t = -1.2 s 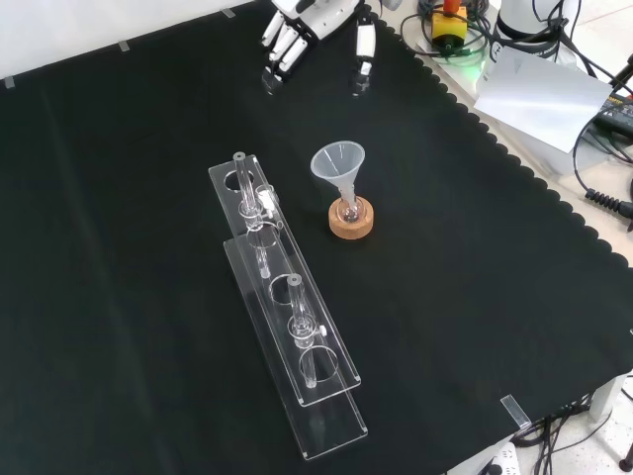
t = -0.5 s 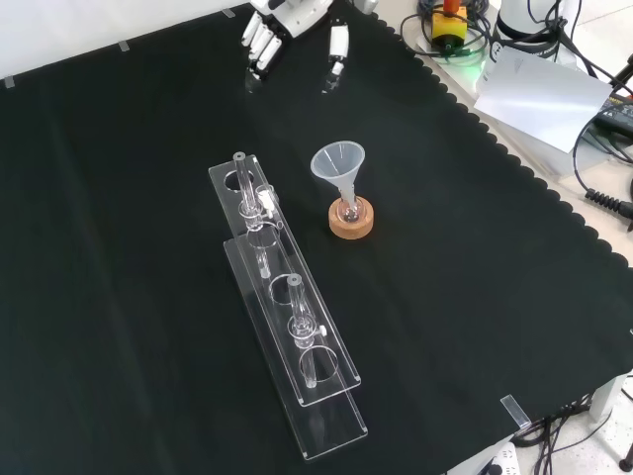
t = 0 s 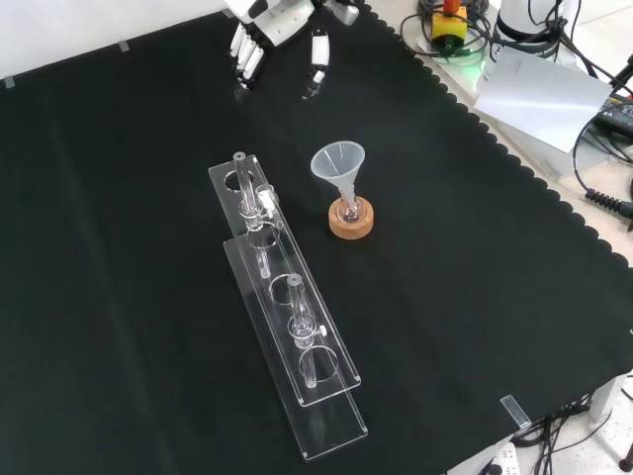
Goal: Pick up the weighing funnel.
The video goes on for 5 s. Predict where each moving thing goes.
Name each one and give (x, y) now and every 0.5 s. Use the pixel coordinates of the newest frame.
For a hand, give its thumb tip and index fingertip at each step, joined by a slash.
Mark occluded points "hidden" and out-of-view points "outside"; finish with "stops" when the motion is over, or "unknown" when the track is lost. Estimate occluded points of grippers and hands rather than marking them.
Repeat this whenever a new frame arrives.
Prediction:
small glass weighing funnel with white powder: (266, 199) (266, 199) (266, 199) (266, 199) (266, 199) (266, 199) (266, 199) (273, 197) (277, 192) (271, 183) (263, 158)
white five-fingered robot hand: (308, 96)/(241, 98) (299, 124)/(239, 126) (291, 151)/(236, 155) (291, 172)/(241, 176) (296, 183)/(247, 187) (295, 190)/(249, 194) (294, 196)/(250, 200) (294, 199)/(258, 202) (292, 196)/(262, 198) (289, 186)/(254, 188) (283, 161)/(246, 164)

